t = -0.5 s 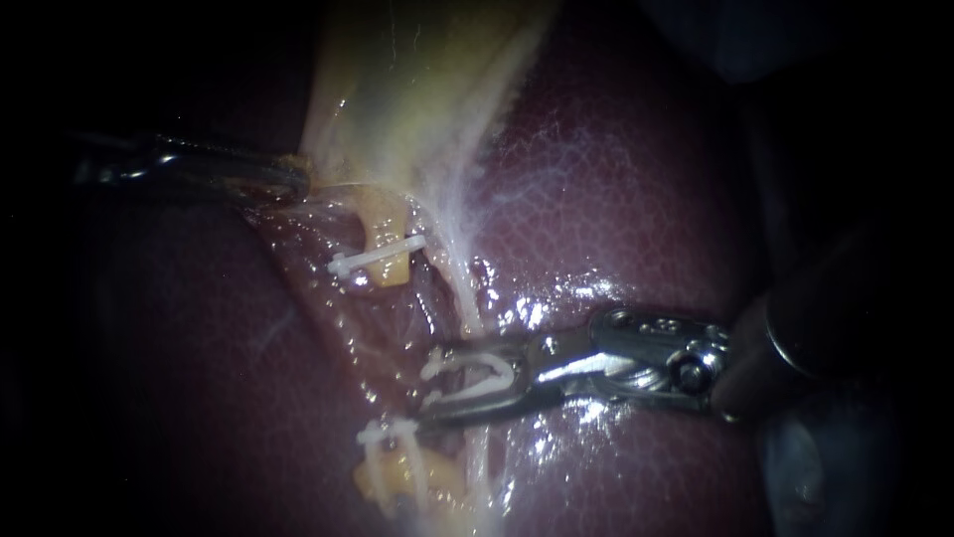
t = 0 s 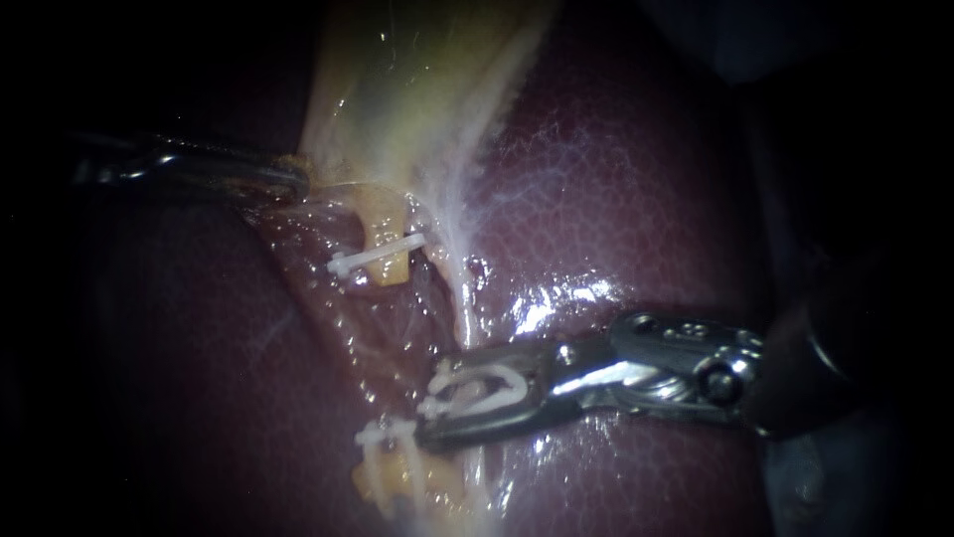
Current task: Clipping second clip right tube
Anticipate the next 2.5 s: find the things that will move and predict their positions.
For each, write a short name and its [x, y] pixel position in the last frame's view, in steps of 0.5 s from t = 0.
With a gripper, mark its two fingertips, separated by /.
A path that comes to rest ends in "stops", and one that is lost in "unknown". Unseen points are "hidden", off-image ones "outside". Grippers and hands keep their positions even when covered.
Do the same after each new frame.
white surgical clip: [480, 388] [547, 365] [519, 354] [471, 364] [465, 371] [462, 376]
right gripper: [437, 364]/[419, 436] [501, 342]/[487, 410] [479, 330]/[468, 389] [429, 352]/[417, 406] [415, 361]/[409, 416] [407, 367]/[404, 422]

